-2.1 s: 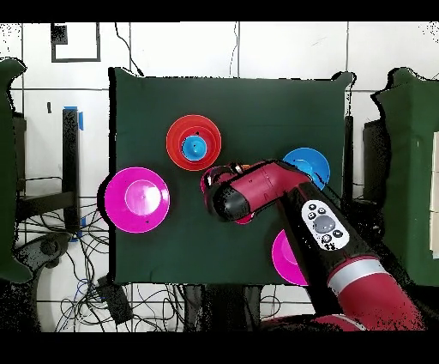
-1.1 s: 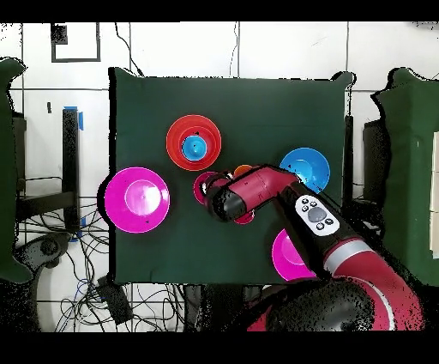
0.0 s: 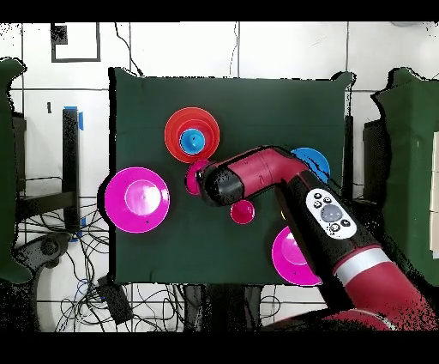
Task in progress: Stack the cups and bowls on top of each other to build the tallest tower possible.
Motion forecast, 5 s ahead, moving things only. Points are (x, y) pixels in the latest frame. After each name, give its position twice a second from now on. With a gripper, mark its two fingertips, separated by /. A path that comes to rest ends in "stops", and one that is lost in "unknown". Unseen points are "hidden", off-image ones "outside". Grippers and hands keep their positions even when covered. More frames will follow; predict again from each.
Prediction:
small pink bowl: (202, 177) (205, 171) (205, 162) (196, 152) (183, 144) (176, 143) (177, 139) (180, 127) (186, 110) (195, 100) (201, 93)
gripper: (213, 170)/(213, 170) (219, 164)/(219, 164) (221, 153)/(221, 153) (209, 142)/(209, 142) (195, 133)/(195, 133) (190, 135)/(190, 135) (190, 130)/(190, 130) (194, 116)/(194, 116) (202, 100)/(202, 100) (210, 89)/(210, 89) (216, 81)/(216, 81)

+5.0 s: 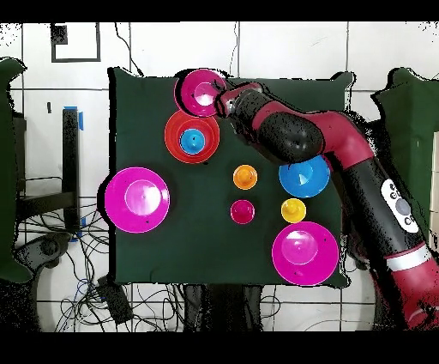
small pink bowl: (201, 93) (199, 93) (197, 96) (195, 99) (194, 101) (194, 102) (195, 104) (198, 104) (200, 104) (199, 106) (199, 108)
gripper: (216, 81)/(216, 81) (214, 82)/(214, 82) (211, 85)/(211, 85) (208, 88)/(208, 88) (206, 89)/(206, 89) (207, 90)/(207, 90) (208, 92)/(208, 92) (211, 91)/(211, 91) (212, 91)/(212, 91) (211, 94)/(211, 94) (210, 96)/(210, 96)

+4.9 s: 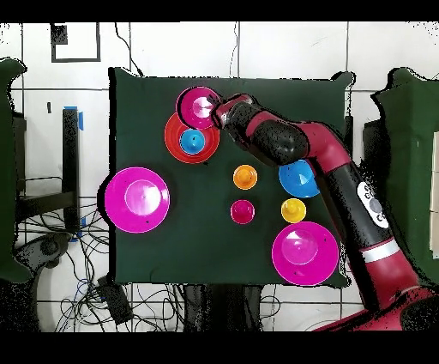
small pink bowl: (199, 108) (201, 110) (201, 113) (204, 121) (204, 126) (200, 129) (196, 134) (193, 138) (195, 140) (197, 140) (189, 141)
gripper: (210, 96)/(210, 96) (212, 98)/(212, 98) (212, 101)/(212, 101) (214, 109)/(214, 109) (214, 114)/(214, 114) (210, 118)/(210, 118) (203, 121)/(203, 121) (202, 126)/(202, 126) (204, 129)/(204, 129) (205, 129)/(205, 129) (197, 129)/(197, 129)

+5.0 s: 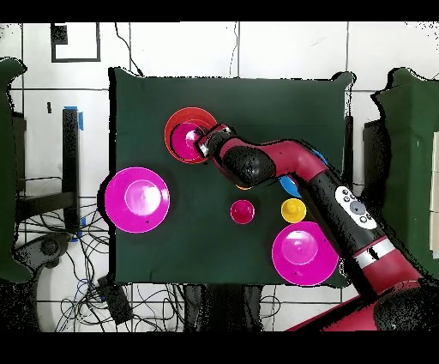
gripper: (197, 129)/(197, 129) (197, 131)/(197, 131) (196, 133)/(203, 128) (194, 134)/(205, 126) (199, 136)/(210, 128) (207, 139)/(218, 131) (208, 131)/(220, 121) (194, 124)/(198, 120) (195, 125)/(195, 125) (218, 139)/(218, 139) (210, 150)/(210, 150)

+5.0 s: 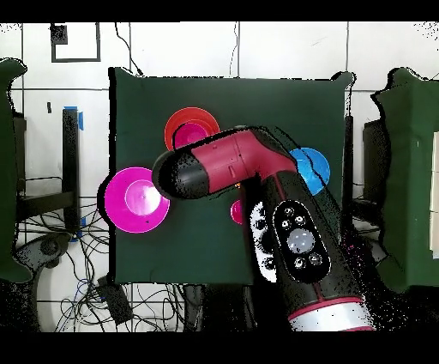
small pink bowl: (192, 142) (192, 142) (192, 142) (192, 142) (192, 142) (192, 142) (192, 142) (192, 142) (193, 144) (192, 155) (194, 155)
gripper: (209, 150)/(209, 150) (201, 154)/(201, 154) (205, 155)/(205, 155) (200, 152)/(200, 152) (200, 145)/(200, 145) (199, 141)/(199, 141) (197, 145)/(197, 145) (194, 149)/(194, 149) (191, 152)/(191, 152) (195, 155)/(195, 155) (195, 154)/(195, 154)

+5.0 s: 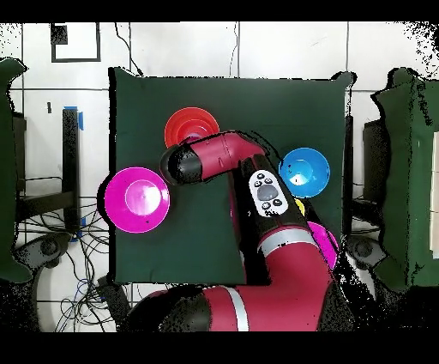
small pink bowl: (194, 155) hidden hidden hidden hidden (203, 122) (202, 123) (195, 122) hidden (198, 152) (193, 150)
gripper: (195, 153)/(195, 153) (197, 146)/(197, 146) (199, 137)/(199, 137) (200, 130)/(200, 130) (198, 127)/(198, 127) (196, 128)/(196, 128) (196, 131)/(196, 131) (195, 132)/(195, 132) (195, 137)/(195, 137) (193, 146)/(193, 146) (187, 134)/(187, 134)

